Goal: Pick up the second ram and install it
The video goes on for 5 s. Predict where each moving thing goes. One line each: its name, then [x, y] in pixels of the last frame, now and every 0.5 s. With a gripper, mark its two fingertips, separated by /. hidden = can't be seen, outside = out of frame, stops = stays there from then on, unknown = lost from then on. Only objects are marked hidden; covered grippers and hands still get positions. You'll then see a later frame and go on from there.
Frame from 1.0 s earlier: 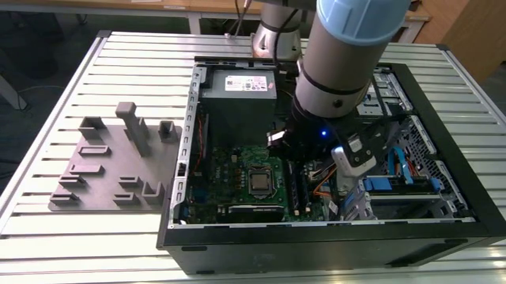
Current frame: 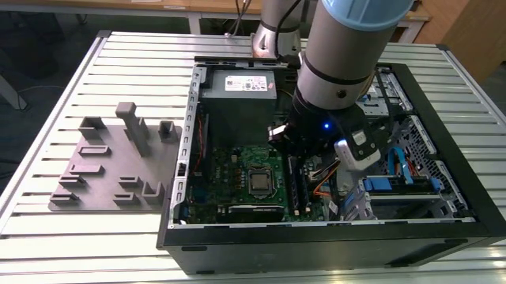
gripper: [299, 164]/[298, 164] [299, 164]/[298, 164] [297, 162]/[297, 162] [295, 159]/[295, 159] [294, 156]/[294, 156] [292, 155]/[292, 155] [292, 156]/[291, 156] [291, 156]/[291, 156] [292, 154]/[292, 154] [293, 155]/[293, 155] [294, 164]/[294, 164]

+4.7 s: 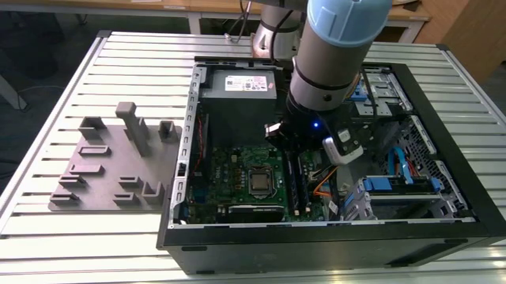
gripper: [293, 159]/[293, 159] [295, 167]/[294, 167] [296, 176]/[295, 176] [297, 186]/[297, 186] [297, 190]/[297, 190] [297, 191]/[296, 191] [297, 192]/[296, 192] [297, 192]/[296, 192] [299, 187]/[298, 187] [301, 181]/[301, 181] [303, 177]/[302, 177]

